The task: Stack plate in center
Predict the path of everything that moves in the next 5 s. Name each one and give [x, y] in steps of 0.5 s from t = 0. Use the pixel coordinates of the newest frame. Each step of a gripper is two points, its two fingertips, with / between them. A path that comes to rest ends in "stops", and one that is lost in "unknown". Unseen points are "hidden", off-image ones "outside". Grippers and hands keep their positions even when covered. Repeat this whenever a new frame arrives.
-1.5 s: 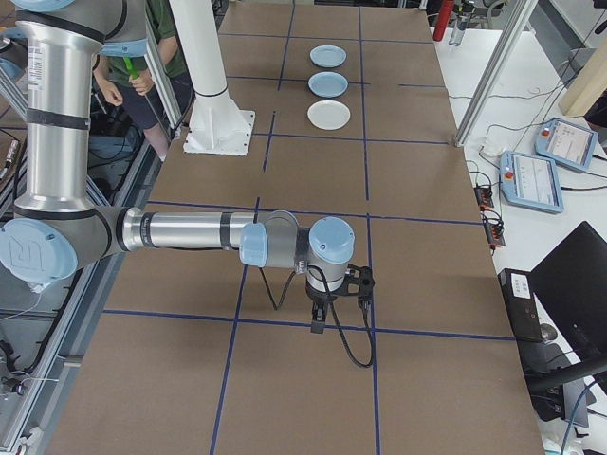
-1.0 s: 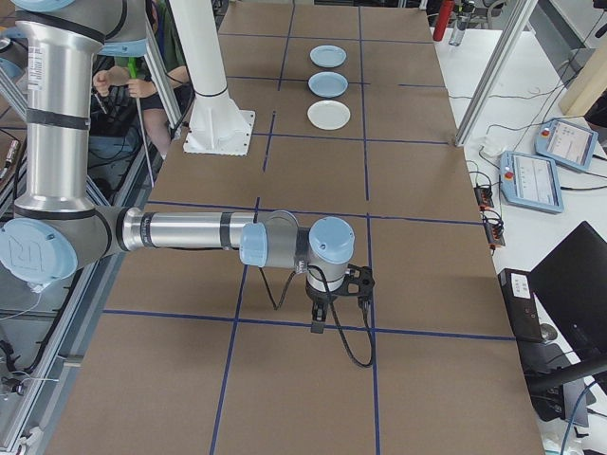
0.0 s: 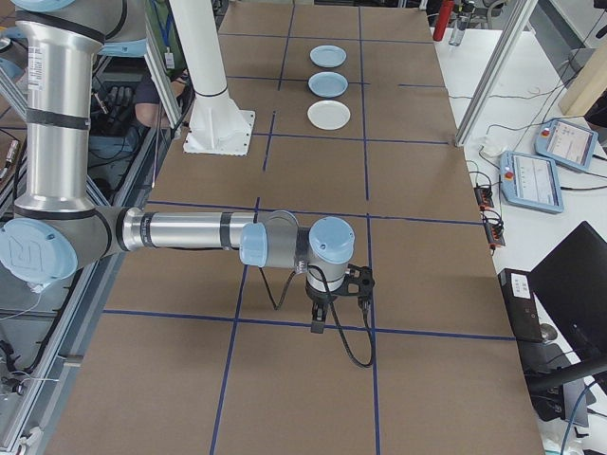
light blue plate: [328, 56] [328, 56] [328, 56] [328, 56] [329, 57] [330, 57] [336, 46] [345, 49] [338, 69] [335, 74] [332, 76]
right gripper: outside outside [333, 34]/[333, 30] [332, 39]/[332, 36] [332, 44]/[332, 42] [332, 48]/[332, 46] [337, 36]/[337, 34] [344, 39]/[344, 37] [338, 58]/[338, 56] [335, 63]/[335, 61] [332, 65]/[332, 63]

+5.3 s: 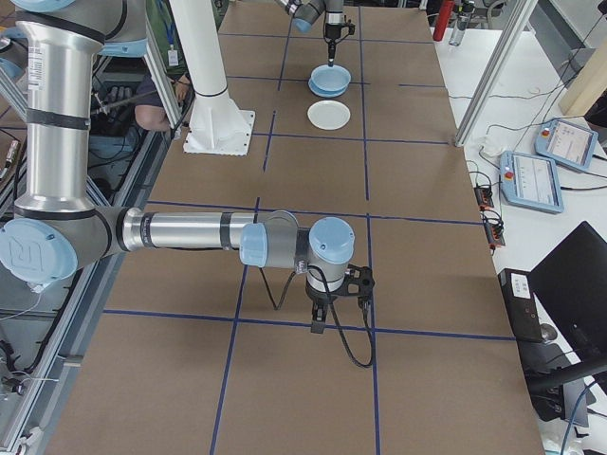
white plate: [328, 115] [328, 115] [328, 115] [328, 115] [328, 115] [328, 115] [328, 115] [328, 115] [327, 115] [322, 116] [324, 103]
right gripper: [331, 66]/[331, 64] [331, 65]/[331, 63] [332, 65]/[332, 61] [330, 74]/[330, 70] [328, 86]/[328, 82] [326, 97]/[326, 92] [323, 100]/[324, 95] [321, 103]/[322, 98] [319, 105]/[319, 101] [318, 104]/[318, 102] [321, 91]/[321, 89]

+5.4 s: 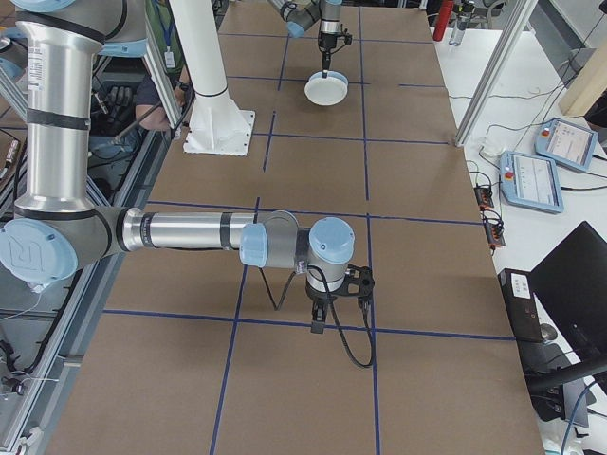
white plate: [325, 91] [327, 86] stops
right gripper: [324, 79]/[324, 77] [327, 73]/[327, 71] [330, 68]/[330, 66] [331, 65]/[331, 63] [330, 65]/[331, 63] [330, 65]/[331, 62] [339, 52]/[340, 48] [347, 40]/[348, 36] outside outside outside

